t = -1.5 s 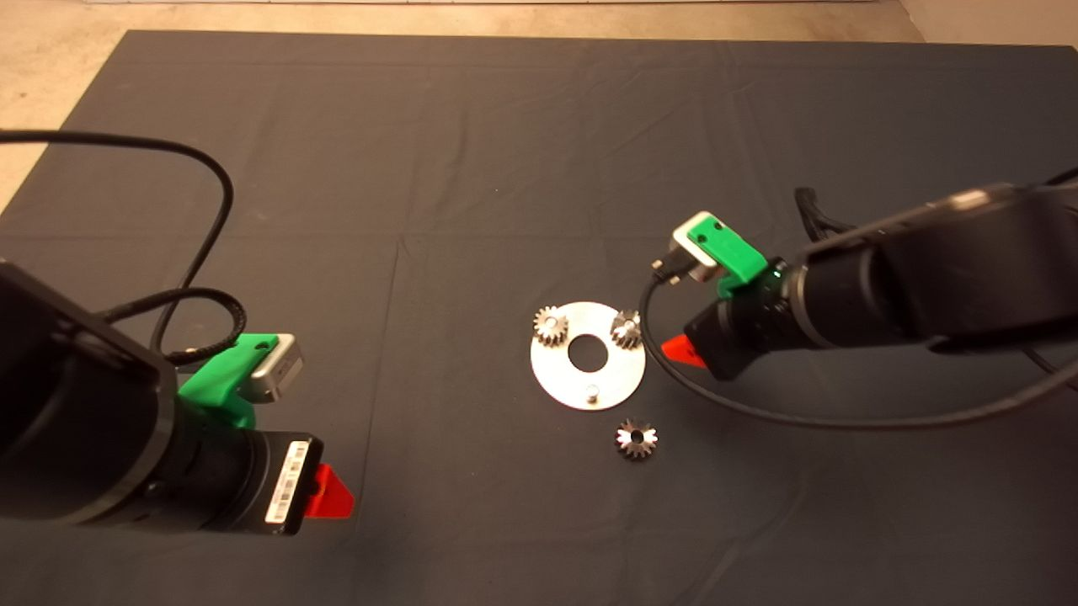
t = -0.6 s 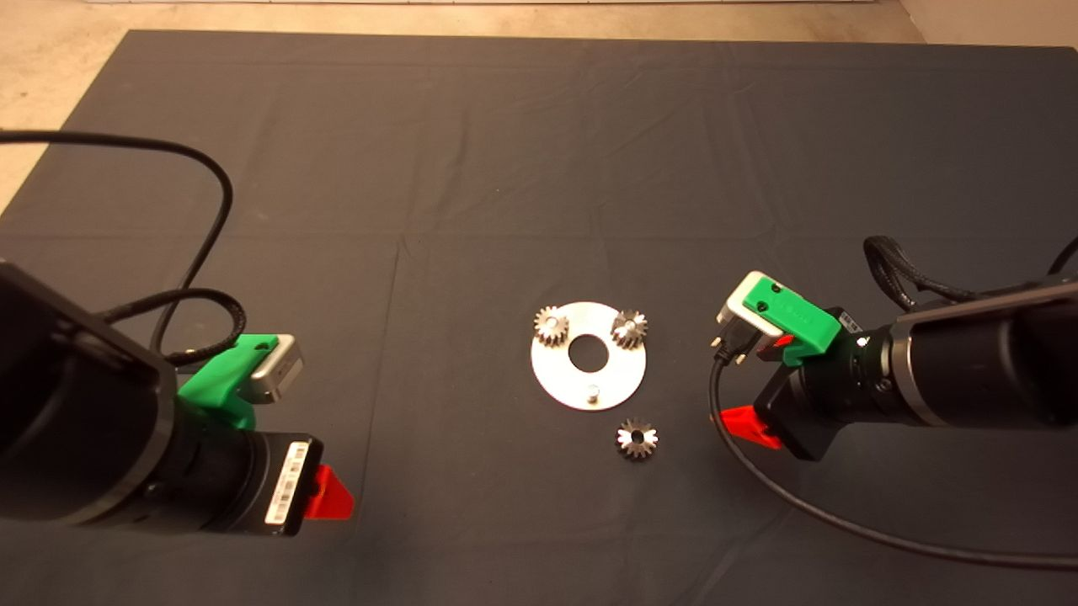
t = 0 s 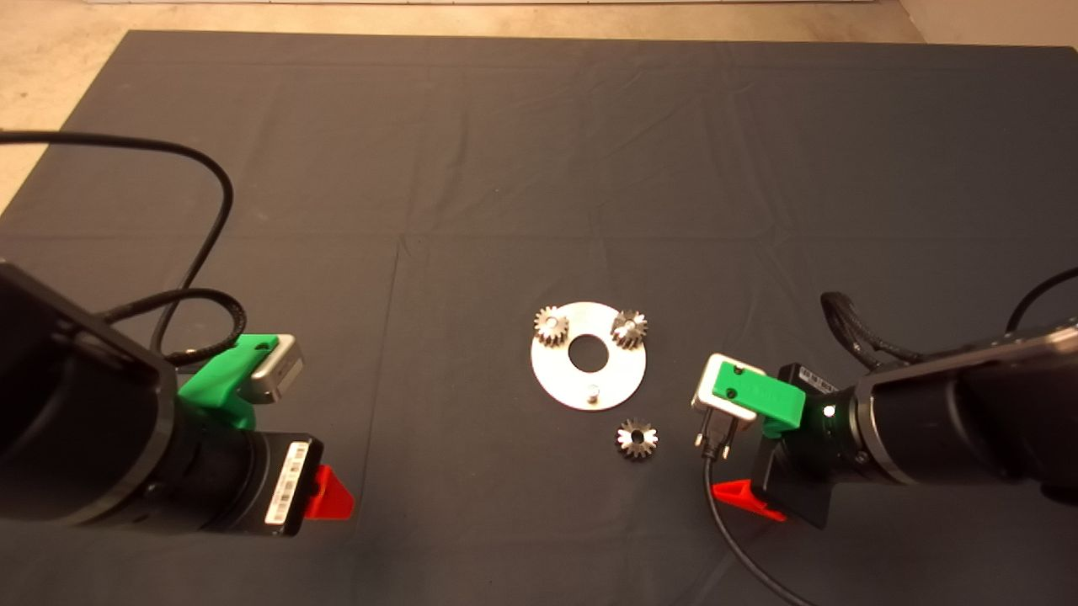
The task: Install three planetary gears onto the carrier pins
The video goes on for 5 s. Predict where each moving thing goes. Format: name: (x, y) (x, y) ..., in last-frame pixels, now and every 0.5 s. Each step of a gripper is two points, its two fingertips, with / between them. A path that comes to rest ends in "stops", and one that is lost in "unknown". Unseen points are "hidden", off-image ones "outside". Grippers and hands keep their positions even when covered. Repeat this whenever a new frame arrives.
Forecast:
robot's right gripper: (714, 476)/(737, 410) (670, 477)/(694, 411) (646, 481)/(669, 415) (640, 457)/(665, 396) (635, 469)/(660, 409) (635, 468)/(660, 408) (634, 459)/(660, 404) (622, 461)/(648, 405) (616, 460)/(642, 405) (614, 467)/(637, 417) (617, 462)/(637, 418)

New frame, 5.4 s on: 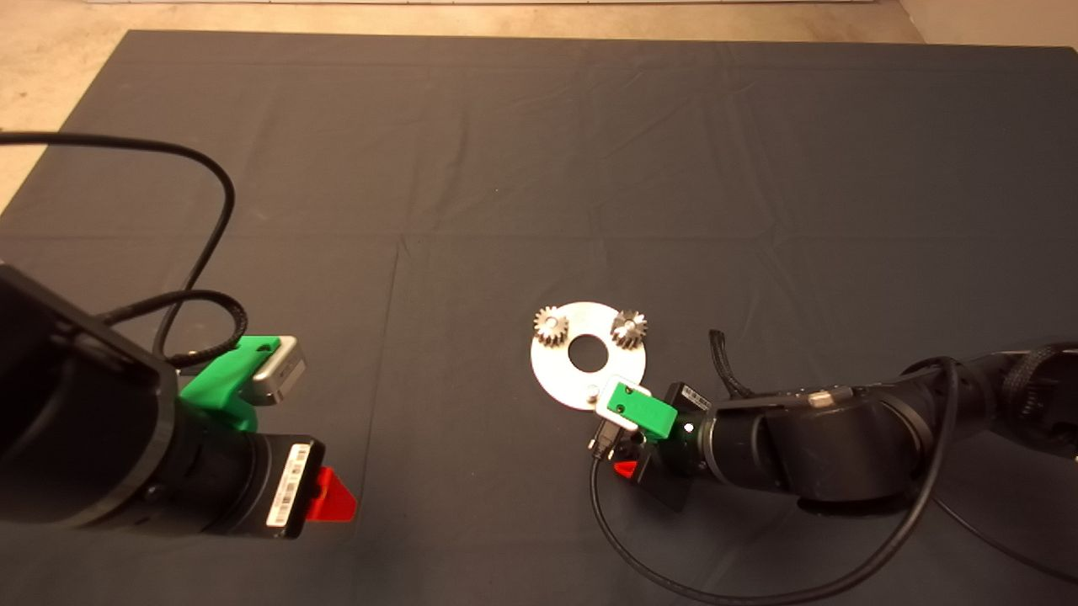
small metal gear: (637, 439) (635, 439) (633, 438) (631, 430) (629, 409) (626, 388) (622, 377) (611, 384) (602, 389) (596, 385) (589, 379)
robot's right gripper: (618, 457)/(637, 419) (619, 452)/(637, 422) (620, 448)/(636, 421) (619, 445)/(636, 421) (622, 424)/(640, 401) (619, 400)/(637, 376) (616, 388)/(635, 364) (609, 397)/(628, 373) (593, 404)/(611, 379) (589, 400)/(608, 377) (583, 389)/(603, 366)

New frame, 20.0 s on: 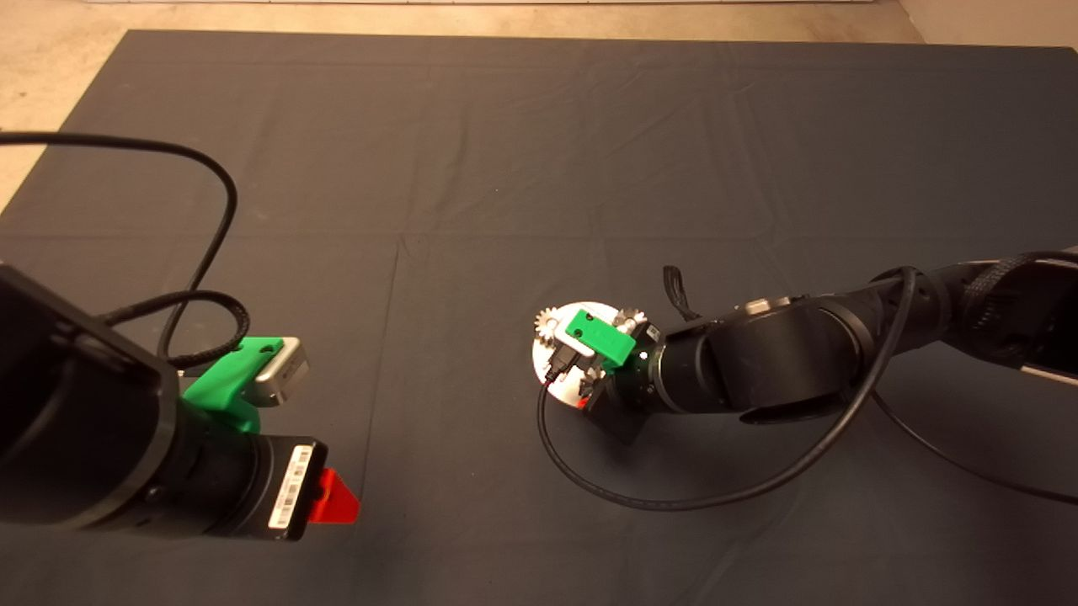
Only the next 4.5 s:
robot's left gripper: (253, 506)/(345, 508) (257, 507)/(348, 509) (257, 507)/(348, 509) (257, 507)/(348, 509) (257, 507)/(348, 509) (257, 507)/(348, 509) (260, 509)/(352, 510) (259, 510)/(351, 511) (260, 525)/(351, 527) (260, 526)/(358, 528)
robot's right gripper: (583, 397)/(600, 373) (583, 394)/(600, 372) (583, 394)/(599, 372) (582, 394)/(600, 371) (582, 395)/(600, 370) (580, 398)/(601, 369) (638, 375)/(669, 341) (756, 432)/(801, 403) (905, 537)/(969, 525) (844, 537)/(915, 527)

